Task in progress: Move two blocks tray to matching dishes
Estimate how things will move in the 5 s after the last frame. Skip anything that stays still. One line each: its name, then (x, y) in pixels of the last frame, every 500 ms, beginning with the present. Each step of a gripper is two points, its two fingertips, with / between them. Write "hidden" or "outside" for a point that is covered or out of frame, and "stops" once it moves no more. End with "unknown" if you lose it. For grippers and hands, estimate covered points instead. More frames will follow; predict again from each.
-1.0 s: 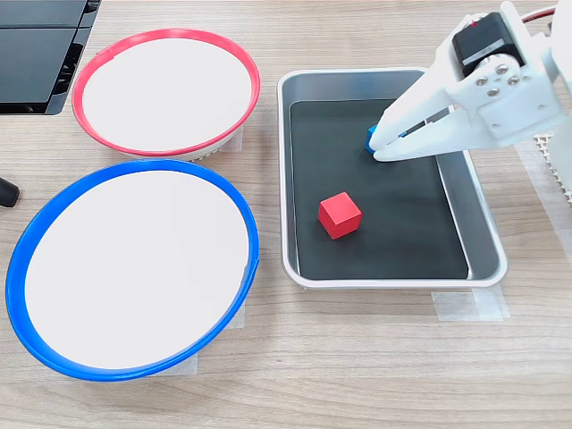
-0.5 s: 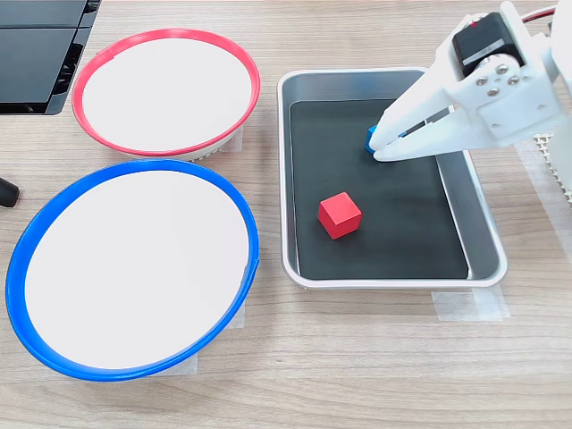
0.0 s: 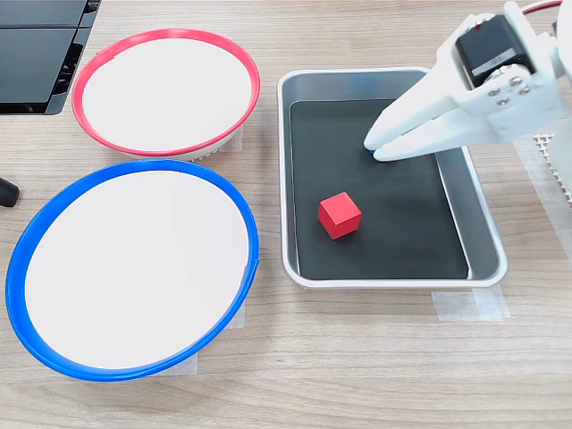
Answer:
blue cube: (385, 139) (385, 139) (385, 139) (387, 136) (183, 213) (124, 259) (119, 266) stops
red cube: (340, 215) (340, 215) (340, 215) (340, 215) (340, 215) (340, 215) (340, 215) (343, 213) (353, 204) (258, 105) (176, 111)
gripper: (390, 138)/(387, 134) (426, 75)/(415, 85) (403, 98)/(376, 116) (389, 134)/(380, 141) (174, 162)/(158, 163) (188, 244)/(157, 267) (364, 143)/(364, 147) (343, 174)/(361, 215) (323, 200)/(330, 214) (278, 99)/(277, 110) (158, 89)/(142, 105)

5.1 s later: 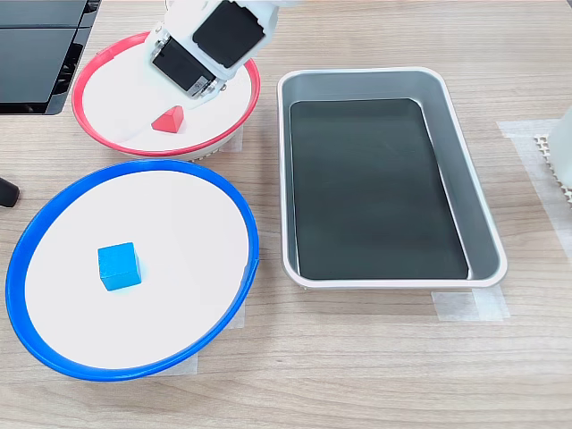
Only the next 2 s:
gripper: (152, 89)/(128, 114) outside (357, 114)/(357, 114) (390, 137)/(389, 136) (390, 137)/(390, 136)

